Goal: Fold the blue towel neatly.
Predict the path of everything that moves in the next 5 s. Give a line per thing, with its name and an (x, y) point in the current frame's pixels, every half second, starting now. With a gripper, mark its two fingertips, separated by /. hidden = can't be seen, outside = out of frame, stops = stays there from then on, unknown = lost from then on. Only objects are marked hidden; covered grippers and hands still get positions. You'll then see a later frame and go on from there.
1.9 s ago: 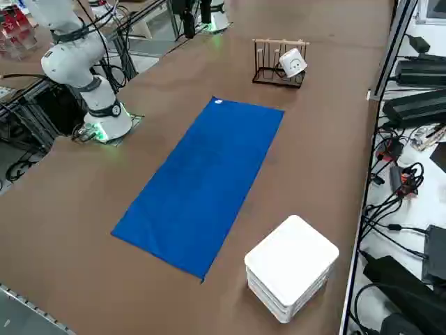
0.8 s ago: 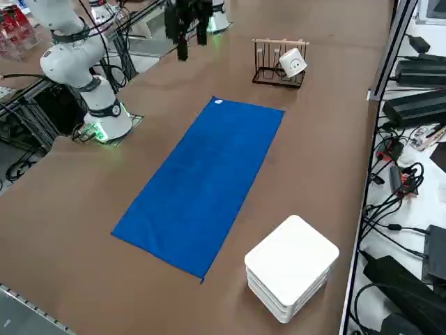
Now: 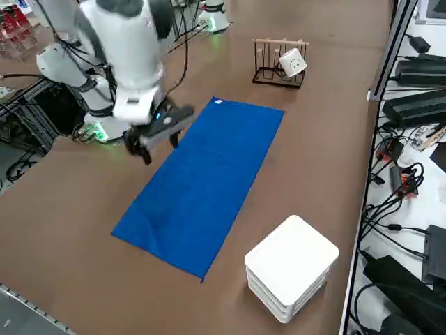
gripper: (147, 163)/(175, 146) (122, 197)/(151, 184) (111, 210)/(137, 200) (107, 221)/(130, 212) (107, 229)/(128, 221) (108, 233)/(127, 225) (106, 234)/(125, 227) (105, 234)/(124, 227) (104, 234)/(122, 228) (105, 234)/(123, 227) (108, 233)/(124, 227)

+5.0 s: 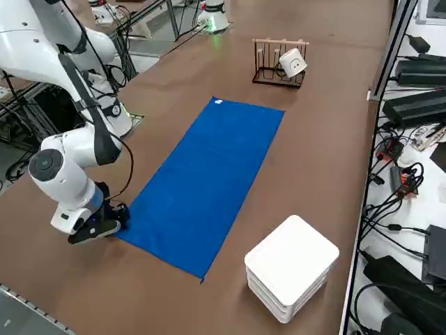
blue towel: (201, 185) (201, 185) (202, 185) (202, 185) (203, 184) (207, 180) (211, 174) (215, 167) (220, 157) (224, 150) (226, 146)
gripper: (108, 233)/(124, 227) (110, 233)/(124, 227) (114, 232)/(128, 226) (116, 231)/(127, 226) (127, 225)/(128, 225) (144, 211)/(145, 210) (162, 188)/(162, 188) (180, 165)/(181, 165) (199, 143)/(199, 143) (209, 125)/(209, 125) (211, 117)/(211, 116)

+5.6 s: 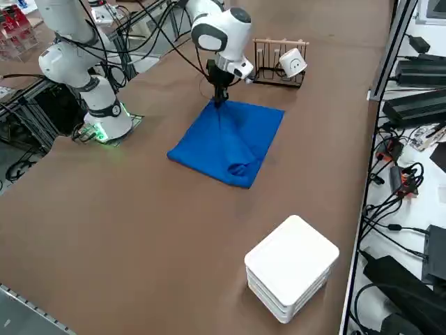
blue towel: (229, 141) (229, 138) (230, 135) (231, 133) stops
gripper: (216, 106)/(216, 105) (220, 100)/(220, 99) (221, 97)/(221, 97) (222, 95)/(222, 95) (219, 94)/(219, 94) (218, 93)/(218, 92) (218, 95)/(216, 90) (222, 90)/(221, 77) (232, 80)/(233, 68) (242, 92)/(248, 79) (240, 104)/(254, 94)

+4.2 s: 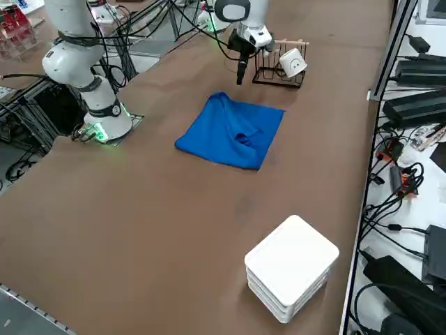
gripper: (239, 84)/(242, 71) (242, 98)/(252, 86) (238, 108)/(255, 102) (245, 116)/(261, 114) (248, 125)/(263, 124) (249, 127)/(265, 127) (248, 130)/(263, 130) (249, 130)/(264, 130) (249, 133)/(263, 132) (250, 133)/(263, 132) (254, 133)/(261, 132)

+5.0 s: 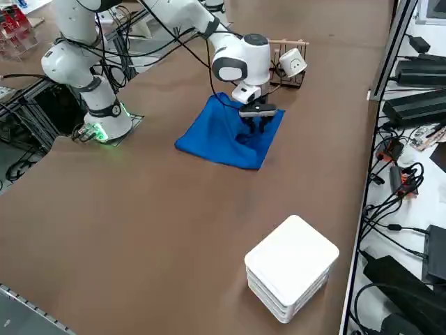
gripper: (254, 133)/(261, 132) (255, 133)/(260, 132) (256, 132)/(259, 132) (257, 131)/(258, 131) (257, 131)/(258, 131) (262, 126)/(263, 126) (270, 115)/(271, 115) (274, 105)/(274, 105) (276, 101)/(277, 101) (283, 98)/(283, 98) (284, 97)/(285, 96)

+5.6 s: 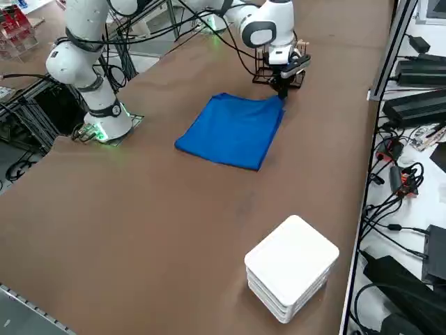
gripper: (283, 98)/(284, 97) (286, 98)/(287, 97) (287, 98)/(288, 98) (284, 101)/(290, 97) (282, 98)/(297, 88) (279, 80)/(293, 70) (270, 76)/(281, 65) (253, 79)/(261, 66) (239, 71)/(250, 54) (225, 50)/(237, 33) (210, 38)/(223, 21)

